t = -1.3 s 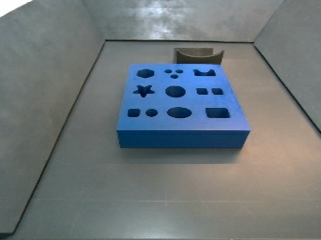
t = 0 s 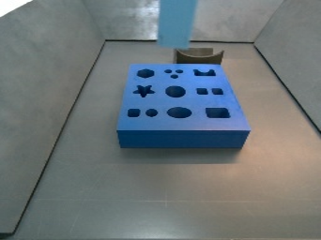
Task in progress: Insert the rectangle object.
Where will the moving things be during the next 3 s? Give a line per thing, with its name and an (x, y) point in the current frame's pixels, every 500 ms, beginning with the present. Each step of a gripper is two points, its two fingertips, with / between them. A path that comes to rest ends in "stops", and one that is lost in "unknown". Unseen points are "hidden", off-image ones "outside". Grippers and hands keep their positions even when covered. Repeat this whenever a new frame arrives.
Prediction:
light blue rectangular block: (178, 11) (203, 39) (216, 74) (227, 87) (226, 88) (226, 90) (223, 108)
gripper: outside (218, 37)/(190, 35) (229, 73)/(205, 72) (242, 89)/(219, 88) (240, 89)/(218, 88) (238, 90)/(217, 90) (235, 110)/(215, 110)

